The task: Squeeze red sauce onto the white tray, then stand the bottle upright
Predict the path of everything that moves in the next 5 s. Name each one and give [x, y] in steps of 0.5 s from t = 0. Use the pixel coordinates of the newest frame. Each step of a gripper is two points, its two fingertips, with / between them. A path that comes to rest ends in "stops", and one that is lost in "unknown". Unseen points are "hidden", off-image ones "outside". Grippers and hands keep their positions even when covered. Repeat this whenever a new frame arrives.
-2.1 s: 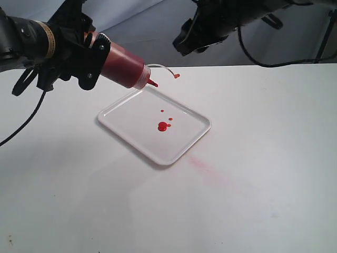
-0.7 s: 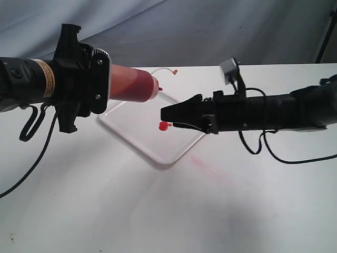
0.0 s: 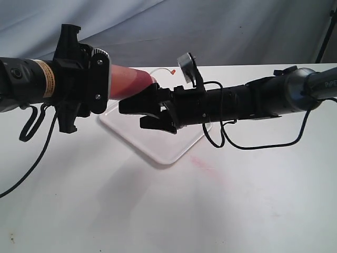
red sauce squeeze bottle: [123, 83] [123, 83] [123, 82] [124, 82] [124, 81] [124, 81] [122, 79] [116, 85] [113, 86] [112, 91] [110, 99]
robot's left gripper: [103, 60]/[102, 97] [103, 60]/[102, 97] [104, 60]/[102, 97] [107, 59]/[105, 96] [107, 58]/[106, 95] [108, 58]/[106, 95] [106, 57]/[107, 95] [87, 72]/[93, 108] [81, 73]/[88, 109] [82, 82]/[92, 116] [80, 97]/[92, 130]
robot's right gripper: [118, 108]/[139, 123] [133, 135]/[149, 113] [142, 119]/[156, 75] [134, 113]/[136, 63] [126, 110]/[129, 64] [129, 99]/[130, 68] [128, 93]/[130, 62] [117, 95]/[115, 64] [114, 92]/[114, 61] [123, 98]/[118, 67] [113, 107]/[105, 76]

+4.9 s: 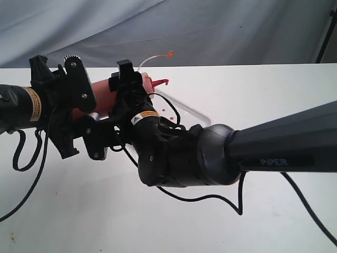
red sauce squeeze bottle: [112, 96] [106, 105] [111, 111] [113, 112] [103, 116] [100, 115] [98, 113] [99, 103] [90, 120] [87, 124] [87, 125]
robot's left gripper: [84, 93]/[95, 127] [75, 113]/[89, 144] [96, 113]/[112, 140] [104, 115]/[123, 138] [93, 127]/[117, 145] [92, 127]/[117, 143] [93, 119]/[118, 130] [98, 109]/[123, 120] [90, 122]/[116, 133] [83, 138]/[110, 149] [84, 119]/[111, 129]
robot's right gripper: [119, 103]/[112, 73] [102, 116]/[93, 85] [110, 115]/[101, 85] [110, 122]/[98, 93] [97, 131]/[79, 104] [92, 134]/[71, 108] [67, 110]/[64, 107] [76, 94]/[75, 94] [85, 11]/[85, 11] [253, 52]/[253, 52] [308, 136]/[308, 136]

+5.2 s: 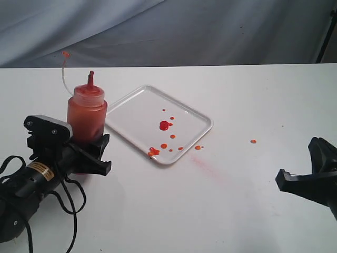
red sauce squeeze bottle: [87, 127] [90, 125] [87, 127] [85, 129] [84, 130] [84, 130] [79, 133] [78, 133] stops
robot's left gripper: [85, 129]/[111, 138] [90, 129]/[116, 136] [86, 129]/[112, 135] [83, 133]/[109, 139] [83, 134]/[109, 140] [83, 134]/[109, 141] [80, 151]/[109, 158] [80, 152]/[109, 159] [75, 150]/[114, 160] [66, 154]/[108, 165] [43, 139]/[90, 152]

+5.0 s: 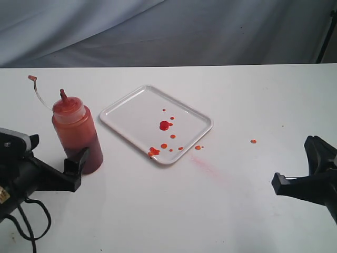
red sauce squeeze bottle: [77, 135] [77, 135] [77, 135] [77, 135] [77, 135] [77, 135] [77, 135] [75, 136] [70, 138] stops
robot's left gripper: [43, 139]/[90, 152] [13, 85]/[72, 113] outside/[53, 111] outside outside outside outside outside outside stops
robot's right gripper: [311, 141]/[311, 141] [283, 134]/[283, 134] [292, 102]/[292, 102] [311, 70]/[311, 70] [315, 69]/[315, 69] stops

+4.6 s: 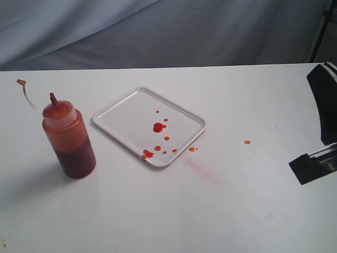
robot's right gripper: [316, 69]/[316, 69] [316, 69]/[316, 69] [316, 69]/[316, 69] [316, 69]/[316, 69] [316, 70]/[316, 70] [316, 70]/[316, 70] [336, 62]/[336, 62] outside stops

